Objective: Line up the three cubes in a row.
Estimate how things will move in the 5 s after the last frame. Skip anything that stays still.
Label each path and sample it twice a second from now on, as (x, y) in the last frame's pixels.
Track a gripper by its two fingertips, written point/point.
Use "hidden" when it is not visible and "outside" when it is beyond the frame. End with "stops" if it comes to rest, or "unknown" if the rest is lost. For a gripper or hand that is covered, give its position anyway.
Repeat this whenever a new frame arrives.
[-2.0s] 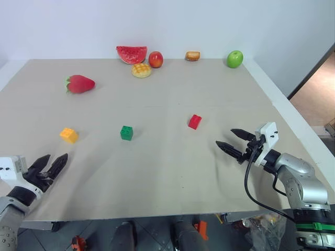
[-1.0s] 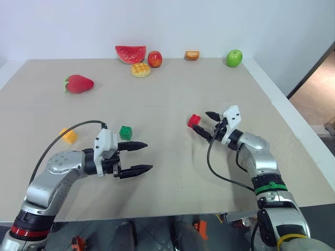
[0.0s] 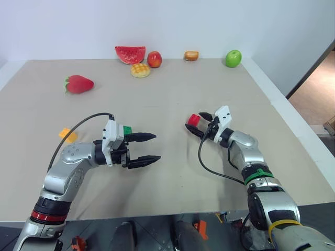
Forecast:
red cube: (194, 121) (194, 129) (197, 140) (195, 149) (182, 150) (186, 159) (184, 161) (182, 159) (182, 158) (183, 157) (185, 154)
left gripper: (157, 136)/(161, 157) (143, 136)/(148, 156) (131, 136)/(137, 155) (131, 136)/(137, 154) (117, 143)/(125, 160) (117, 144)/(126, 161) (116, 143)/(125, 158) (117, 143)/(125, 159) (117, 144)/(126, 160) (118, 145)/(127, 161) (122, 142)/(131, 158)
right gripper: (198, 113)/(185, 124) (197, 124)/(187, 133) (199, 137)/(192, 145) (197, 145)/(191, 155) (184, 143)/(178, 156) (188, 152)/(183, 166) (185, 153)/(180, 168) (184, 152)/(179, 166) (184, 151)/(179, 165) (184, 150)/(180, 163) (184, 146)/(181, 161)

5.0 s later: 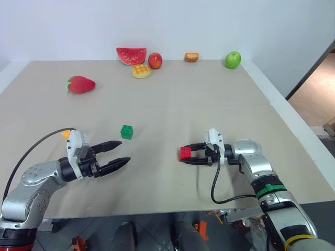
green cube: (127, 133) (127, 133) (127, 133) (127, 133) (132, 139) (140, 146) (155, 153) stops
left gripper: (122, 142)/(131, 158) (119, 143)/(128, 158) (111, 138)/(124, 147) (121, 131)/(133, 138) (129, 136)/(140, 144) (138, 143)/(146, 153) (155, 147)/(160, 159) (157, 147)/(161, 160) (158, 144)/(160, 159) (143, 143)/(146, 159) (101, 140)/(117, 149)
right gripper: (184, 146)/(181, 161) (185, 144)/(186, 165) (195, 109)/(194, 132) (184, 120)/(180, 142) (189, 127)/(187, 150) (195, 138)/(195, 161) (211, 141)/(210, 165) (214, 141)/(212, 164) (213, 138)/(210, 160) (204, 126)/(200, 148) (186, 106)/(178, 127)

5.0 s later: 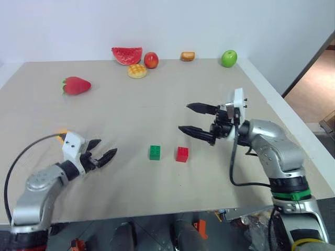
yellow cube: (65, 136) (65, 136) (65, 136) (65, 136) (67, 135) (68, 134) (123, 143) (131, 149) (136, 152) (137, 152) (133, 153)
left gripper: (101, 140)/(117, 149) (67, 146)/(90, 147) (51, 142)/(72, 143) (52, 139)/(72, 140) (56, 136)/(75, 137) (61, 136)/(76, 136) (120, 140)/(127, 150) (129, 145)/(132, 156) (134, 149)/(138, 159) (139, 145)/(139, 164) (106, 157)/(107, 177)
right gripper: (186, 106)/(178, 127) (172, 109)/(167, 132) (171, 110)/(166, 132) (173, 111)/(168, 134) (171, 111)/(166, 136) (170, 111)/(166, 136) (184, 126)/(182, 150) (200, 136)/(197, 159) (201, 135)/(197, 159) (201, 136)/(198, 160) (210, 132)/(207, 156)

